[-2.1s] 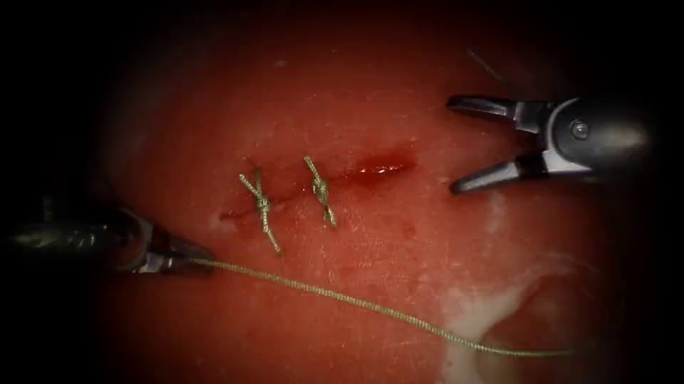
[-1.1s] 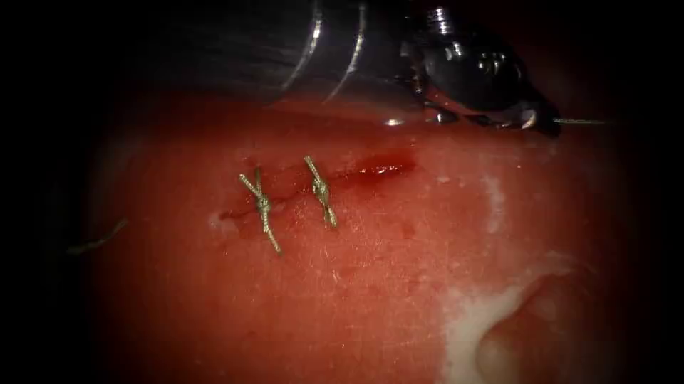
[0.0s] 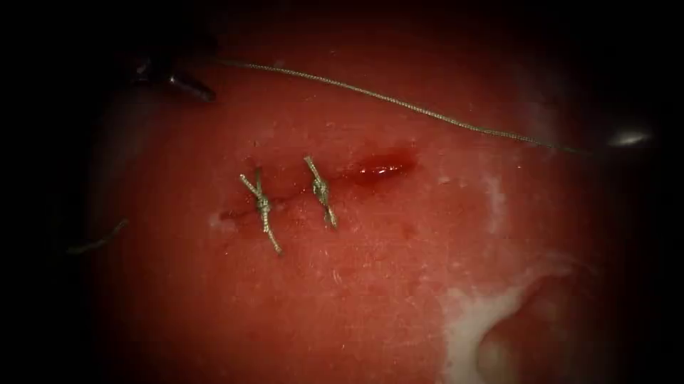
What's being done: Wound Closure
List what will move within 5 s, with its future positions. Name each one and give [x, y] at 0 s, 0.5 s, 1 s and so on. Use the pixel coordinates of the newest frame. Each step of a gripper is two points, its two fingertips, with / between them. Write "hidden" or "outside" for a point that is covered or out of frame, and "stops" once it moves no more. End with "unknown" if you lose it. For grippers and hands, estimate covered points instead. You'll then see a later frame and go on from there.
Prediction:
curved suture needle: hidden hidden hidden hidden hidden [121, 181] [121, 181] [115, 177] [165, 155] [286, 153] [354, 193]
green suture thread: [401, 103] [390, 103] [393, 118] [386, 136] [365, 153] [376, 150] [376, 150] [369, 197] [392, 197] [470, 138] [524, 235]
left gripper: [217, 46]/[213, 97] [207, 59]/[205, 86] [328, 100]/[326, 121] [456, 127]/[455, 143] [569, 102]/[566, 121] [459, 85]/[454, 119] [201, 100]/[195, 152] [123, 150]/[117, 187] [182, 156]/[181, 173] [326, 137]/[332, 161] [404, 141]/[416, 184]
right gripper: [609, 59]/[601, 144] [593, 59]/[584, 147] [597, 59]/[589, 148] [601, 59]/[594, 148] outside outside [613, 64]/[607, 158] [603, 64]/[596, 161] [601, 64]/[594, 164] [601, 64]/[595, 164] [595, 64]/[590, 166]

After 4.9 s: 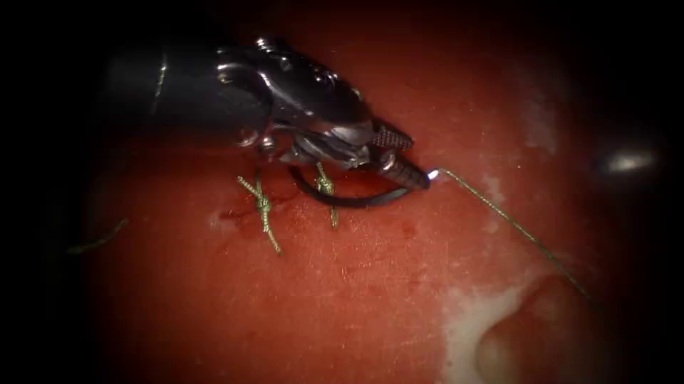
curved suture needle: [355, 193] [350, 191] [345, 188] [336, 178] [321, 155] [306, 147] [297, 160] [301, 171] [310, 178] [317, 173] [323, 166]
green suture thread: [524, 231] [525, 247] [525, 262] [515, 236] [487, 148] [471, 84] [473, 71] [480, 81] [495, 93] [505, 105] [513, 115]
left gripper: [413, 143]/[429, 186] [370, 132]/[367, 177] [327, 121]/[304, 169] [297, 121]/[268, 164] [287, 138]/[270, 164] [276, 157]/[267, 173] [270, 176]/[263, 193] [276, 187]/[270, 205] [285, 197]/[276, 215] [279, 174]/[271, 209] [270, 143]/[265, 198]
right gripper: [601, 64]/[595, 164] [574, 63]/[568, 172] [547, 62]/[540, 179] [508, 72]/[497, 197] [450, 98]/[432, 231] [401, 136]/[378, 245] [363, 162]/[337, 225] [334, 146]/[302, 203] [320, 137]/[286, 189] [330, 140]/[307, 188] [345, 147]/[338, 190]

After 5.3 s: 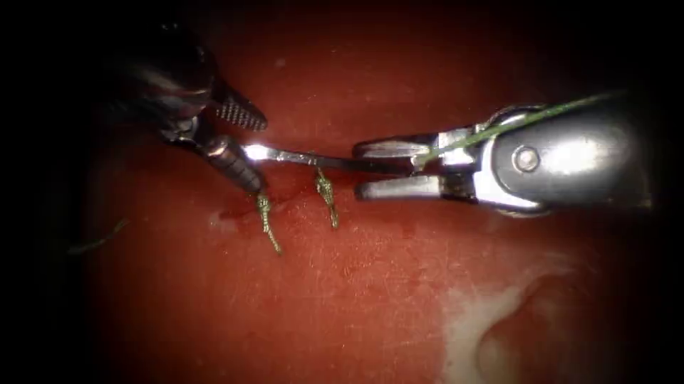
curved suture needle: [326, 161] [293, 165] [271, 169] [264, 161] [289, 148] [304, 136] [307, 124] [310, 128] [314, 142] [318, 156] [343, 145]
green suture thread: [518, 122] [501, 146] [491, 166] [490, 189] [440, 101] hidden hidden hidden hidden [346, 32] [382, 34]
left gripper: [264, 125]/[261, 191] [283, 135]/[279, 195] [253, 147]/[240, 200] [248, 160]/[235, 187] [288, 167]/[279, 189] [316, 162]/[315, 183] [329, 152]/[336, 170] [337, 154]/[348, 170] [343, 164]/[352, 181] [348, 174]/[357, 191] [350, 174]/[376, 222]
right gripper: [354, 150]/[356, 191] [324, 165]/[329, 204] [302, 177]/[310, 219] [287, 181]/[298, 234] [328, 124]/[326, 216] [371, 72]/[344, 169] [406, 34]/[349, 109] [404, 26]/[342, 83] [378, 37]/[327, 80] [352, 48]/[312, 78] [355, 47]/[330, 75]

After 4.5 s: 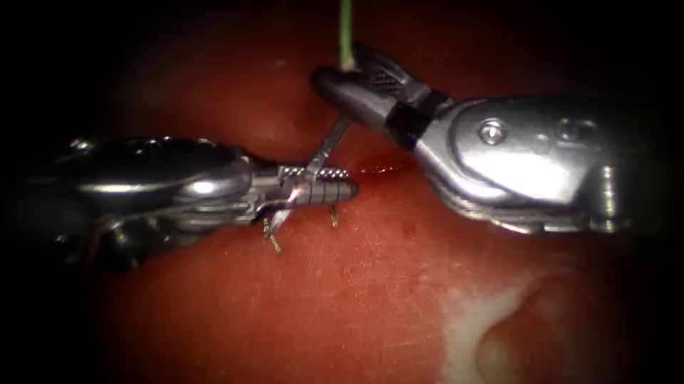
curved suture needle: [318, 156] [343, 145] [383, 140] [421, 123] [445, 122] [407, 108] [397, 112] [382, 115] [373, 122] [360, 155] [385, 193]
green suture thread: [346, 32] [382, 34] [460, 55] [502, 54] [492, 64] [412, 66] [386, 70] [323, 58] [292, 79] [219, 203] [251, 219]
left gripper: [348, 174]/[357, 191] [350, 174]/[376, 222] [320, 182]/[332, 244] [337, 214]/[349, 278] [399, 229]/[411, 281] [386, 196]/[397, 239] [382, 203]/[392, 244] [376, 215]/[386, 255] [375, 218]/[385, 258] [374, 218]/[384, 257] [367, 217]/[377, 256]
right gripper: [352, 48]/[312, 78] [355, 47]/[330, 75] [387, 58]/[370, 91] [418, 45]/[408, 81] [415, 60]/[413, 96] [375, 48]/[375, 81] [367, 55]/[366, 86] [353, 62]/[353, 92] [342, 68]/[343, 97] [327, 100]/[329, 128] [356, 141]/[356, 165]

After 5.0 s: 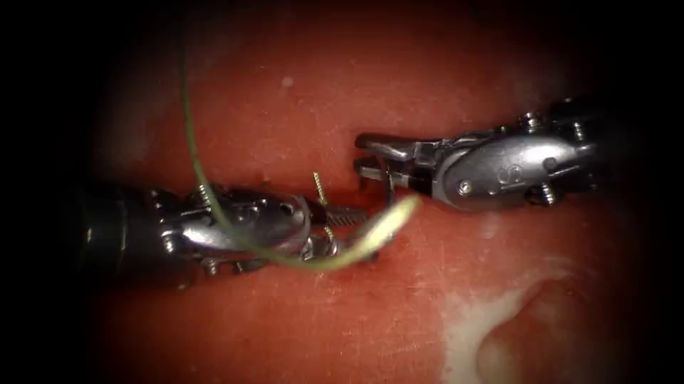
curved suture needle: [385, 193] [367, 212] [386, 163] [385, 115] [368, 97] [344, 91] [337, 95] [337, 102] [346, 126] [352, 149] [355, 161]
green suture thread: [251, 219] [240, 208] [305, 69] [382, 69] [357, 52] [326, 24] [310, 16] [308, 16] [311, 16] [315, 27] [317, 31]
left gripper: [367, 217]/[377, 256] [367, 218]/[375, 257] [369, 222]/[378, 261] [367, 226]/[376, 266] [363, 226]/[374, 266] [363, 227]/[374, 266] [363, 229]/[373, 269] [363, 233]/[373, 272] [363, 233]/[372, 272] [359, 230]/[369, 269] [357, 229]/[366, 268]
right gripper: [356, 141]/[356, 165] [343, 170]/[341, 195] [356, 117]/[355, 145] [348, 80]/[349, 108] [336, 57]/[335, 83] [314, 48]/[311, 69] [307, 60]/[302, 81] [306, 74]/[302, 94] [315, 89]/[312, 109] [326, 97]/[325, 135] [333, 77]/[329, 121]

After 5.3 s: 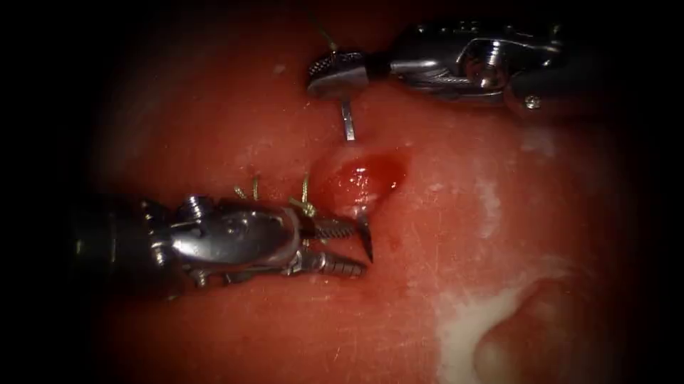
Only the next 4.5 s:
curved suture needle: [353, 156] [361, 211] [363, 195] [367, 192] [377, 208] [377, 194] [376, 123] [378, 121] [380, 140] [383, 158]
green suture thread: [315, 23] [313, 51] [320, 46] [320, 51] [306, 71] [320, 58] [345, 83] [331, 103] [307, 118] [283, 133]
left gripper: [356, 229]/[366, 270] [354, 234]/[362, 271] [372, 230]/[369, 274] [385, 227]/[380, 270] [390, 227]/[396, 253] [371, 220]/[378, 254] [374, 178]/[372, 214] [380, 187]/[376, 218] [385, 211]/[382, 236] [390, 235]/[387, 254]
right gripper: [311, 69]/[308, 89] [321, 128]/[320, 148] [370, 105]/[370, 142] [409, 92]/[410, 139] [432, 94]/[434, 142] [427, 103]/[432, 152] [426, 126]/[438, 170] [405, 129]/[414, 161] [378, 126]/[382, 144] [352, 123]/[349, 128]

